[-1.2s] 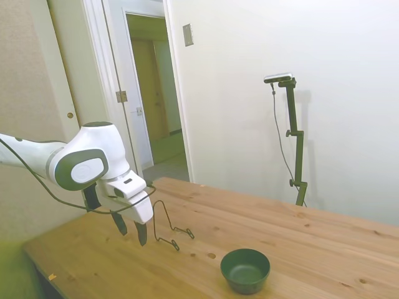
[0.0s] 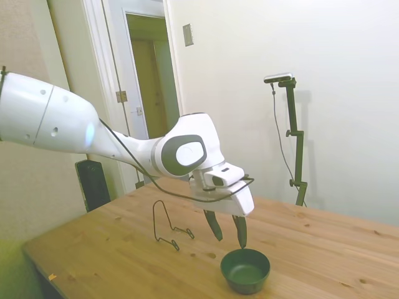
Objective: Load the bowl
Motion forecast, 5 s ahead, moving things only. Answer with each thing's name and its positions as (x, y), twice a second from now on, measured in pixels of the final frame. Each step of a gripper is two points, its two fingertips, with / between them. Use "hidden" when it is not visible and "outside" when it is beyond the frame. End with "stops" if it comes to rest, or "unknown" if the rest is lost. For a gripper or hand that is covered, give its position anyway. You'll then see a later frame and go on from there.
dark green bowl: (245, 271) (245, 271) (245, 271) (245, 271) (245, 271) (245, 271) (245, 272) (206, 226) (180, 202) (175, 201) (167, 207)
gripper: (242, 245)/(220, 239) (242, 258)/(220, 252) (242, 260)/(221, 253) (244, 266)/(223, 259) (244, 265)/(224, 258) (236, 264)/(226, 260) (231, 264)/(227, 262) (197, 223)/(197, 223) (162, 188)/(162, 188) (163, 186)/(163, 186) (159, 195)/(159, 195)

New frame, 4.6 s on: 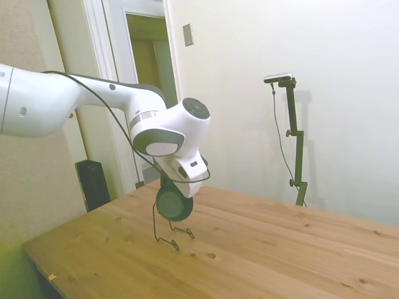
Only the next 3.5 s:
dark green bowl: (175, 202) (165, 209) (171, 216) (171, 218) (170, 223) stops
gripper: (164, 188)/(164, 188) (158, 194)/(158, 194) (163, 201)/(163, 201) (163, 203)/(163, 203) (162, 208)/(162, 208) (161, 210)/(161, 210) (161, 212)/(161, 212) (167, 215)/(163, 209)

